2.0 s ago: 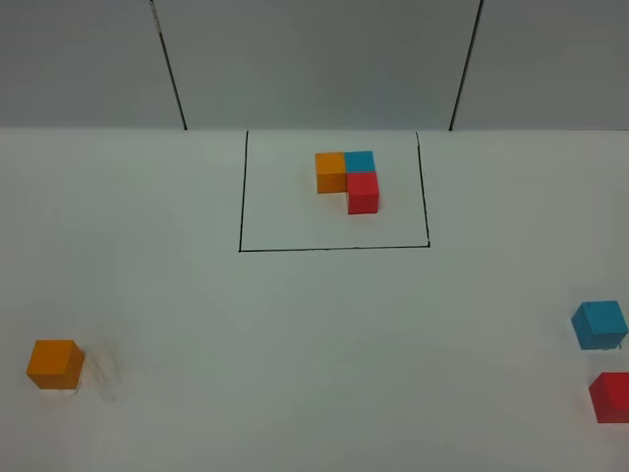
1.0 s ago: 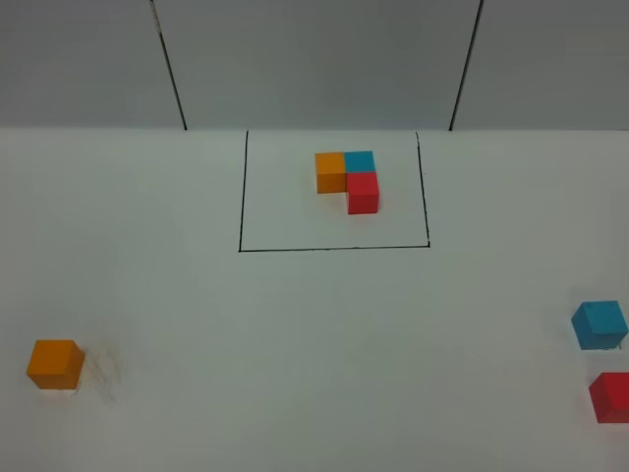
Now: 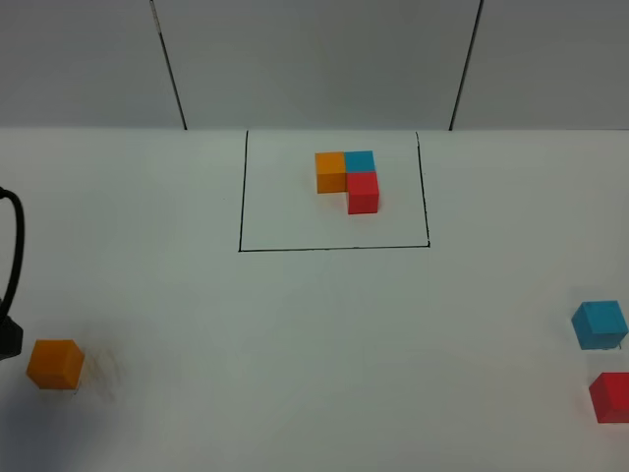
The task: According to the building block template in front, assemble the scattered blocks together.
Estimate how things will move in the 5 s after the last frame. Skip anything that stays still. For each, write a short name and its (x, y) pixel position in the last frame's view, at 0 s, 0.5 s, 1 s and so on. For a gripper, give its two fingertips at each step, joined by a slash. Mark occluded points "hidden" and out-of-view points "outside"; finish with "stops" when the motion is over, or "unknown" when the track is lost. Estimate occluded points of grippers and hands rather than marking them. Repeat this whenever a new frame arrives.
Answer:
orange cube: (56, 364) (56, 364) (56, 364) (56, 364) (58, 360) (159, 292) (239, 254) (298, 275) (320, 282) (325, 287) (325, 291)
left gripper: (2, 358)/(16, 342) (25, 346)/(46, 333) (63, 362)/(76, 345) (78, 367)/(85, 346) (66, 360)/(75, 344) (176, 318)/(182, 288) (228, 295)/(252, 268) (285, 310)/(306, 292) (306, 314)/(327, 300) (311, 319)/(332, 304) (315, 318)/(329, 305)

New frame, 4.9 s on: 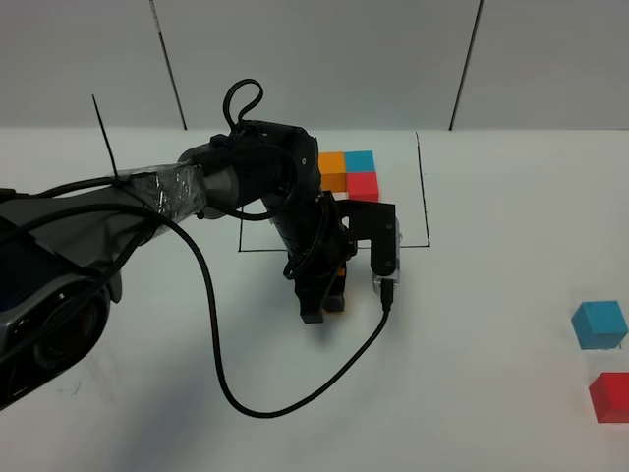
left gripper: (313, 321)/(334, 308) (325, 304)/(300, 289) (304, 162)/(273, 160) outside outside outside outside outside outside outside outside

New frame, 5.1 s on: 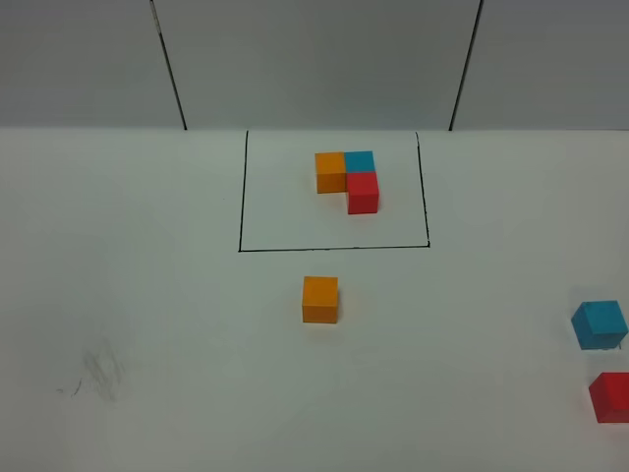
blue cube: (599, 325) (599, 325) (599, 325) (599, 325) (599, 325) (597, 325) (584, 306) (486, 275) (404, 274) (369, 280) (361, 287)
right gripper: outside outside (623, 308)/(608, 294) (588, 323)/(573, 311) (572, 332)/(559, 318) (575, 338)/(563, 320) (582, 323)/(565, 305) (488, 319)/(477, 291) (415, 322)/(401, 295) (386, 325)/(368, 299) (380, 331)/(361, 306)

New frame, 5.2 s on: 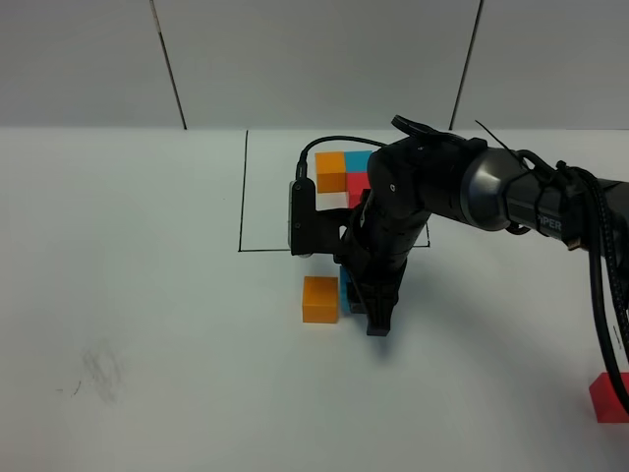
right gripper: (377, 333)/(358, 309) (379, 337)/(358, 313) (380, 340)/(359, 317) (378, 338)/(358, 318) (376, 337)/(358, 320) (389, 304)/(367, 291) (476, 286)/(452, 268) (571, 324)/(548, 299) (596, 361)/(577, 335) (590, 388)/(575, 364) (579, 405)/(568, 379)

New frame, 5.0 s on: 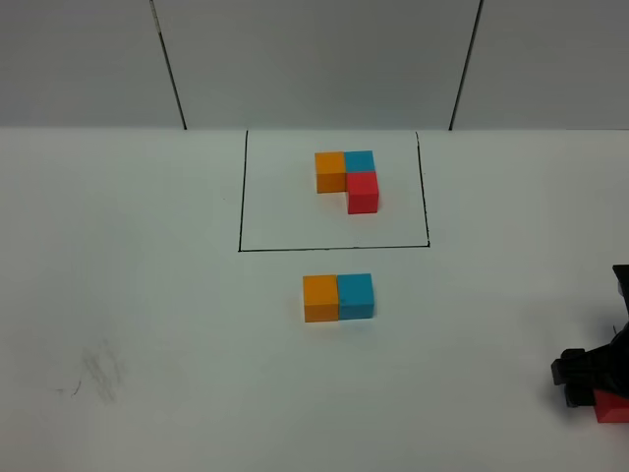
red cube: (615, 397) (611, 396) (585, 390) (495, 377) (419, 397) (370, 374) (362, 361) (363, 349) (359, 339) (358, 334) (357, 329)
right gripper: (580, 404)/(568, 379) (589, 404)/(576, 381) (578, 397)/(566, 377) (484, 388)/(491, 370) (393, 405)/(439, 403) (337, 383)/(392, 375) (327, 368)/(388, 360) (331, 354)/(390, 347) (328, 346)/(387, 338) (327, 342)/(386, 334) (326, 338)/(385, 330)

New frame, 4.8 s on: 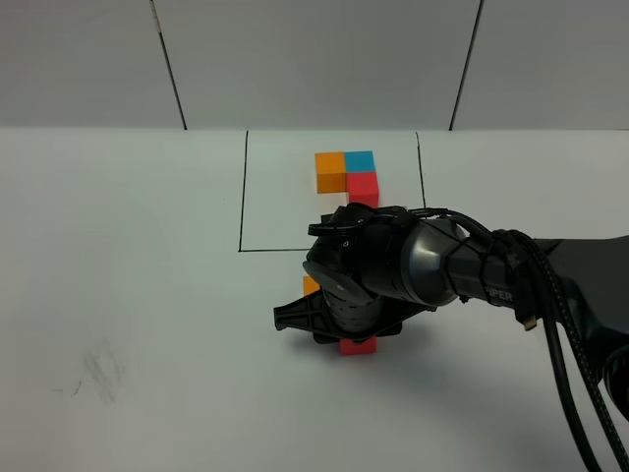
right gripper: (326, 339)/(385, 331) (324, 335)/(383, 329) (324, 335)/(383, 328) (322, 333)/(405, 321) (318, 329)/(438, 311) outside outside outside outside outside outside

